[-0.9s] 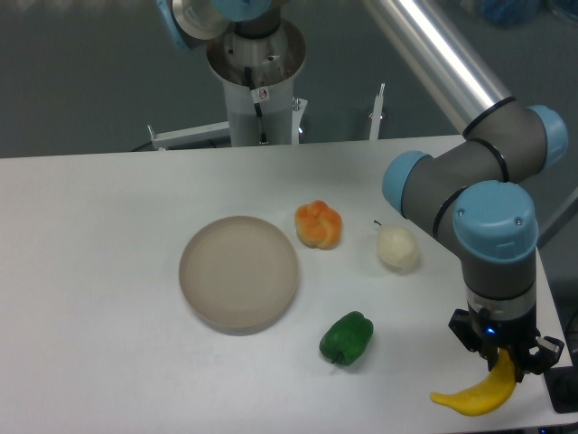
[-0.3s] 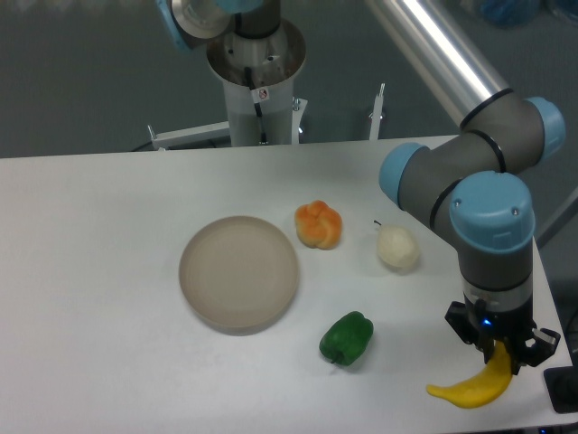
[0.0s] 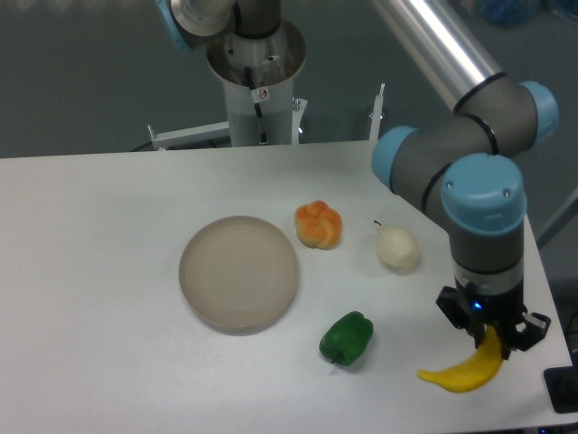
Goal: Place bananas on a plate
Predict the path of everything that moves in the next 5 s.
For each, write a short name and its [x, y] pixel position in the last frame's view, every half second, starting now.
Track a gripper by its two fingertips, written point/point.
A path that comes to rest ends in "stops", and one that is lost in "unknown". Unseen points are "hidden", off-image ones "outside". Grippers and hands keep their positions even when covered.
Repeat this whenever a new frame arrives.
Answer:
yellow banana: [480, 359] [433, 316] [364, 294] [309, 295] [254, 297] [245, 284] [242, 282] stops
gripper: [512, 359]/[488, 350] [454, 310]/[433, 302] [383, 280]/[363, 275] [308, 295]/[289, 292] [272, 286]/[255, 282] [263, 277]/[247, 272] [258, 278]/[242, 273] [258, 280]/[242, 274] [259, 280]/[244, 274] [276, 283]/[232, 267] [322, 290]/[272, 278]

